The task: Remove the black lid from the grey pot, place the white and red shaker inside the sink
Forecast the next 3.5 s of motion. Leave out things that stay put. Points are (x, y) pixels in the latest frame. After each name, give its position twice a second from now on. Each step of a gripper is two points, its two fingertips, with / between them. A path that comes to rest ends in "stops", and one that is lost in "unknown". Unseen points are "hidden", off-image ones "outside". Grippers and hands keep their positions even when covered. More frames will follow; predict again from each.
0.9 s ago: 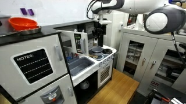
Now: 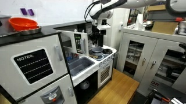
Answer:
white and red shaker: (94, 45) (99, 51) (101, 54) (97, 55) (92, 55) (89, 59) (85, 64) (82, 69)
gripper: (96, 44)/(94, 45) (103, 51)/(101, 52) (104, 53)/(102, 54) (100, 52)/(98, 53) (94, 54)/(93, 55) (92, 58)/(91, 59) (93, 57)/(92, 59) (99, 52)/(96, 54)

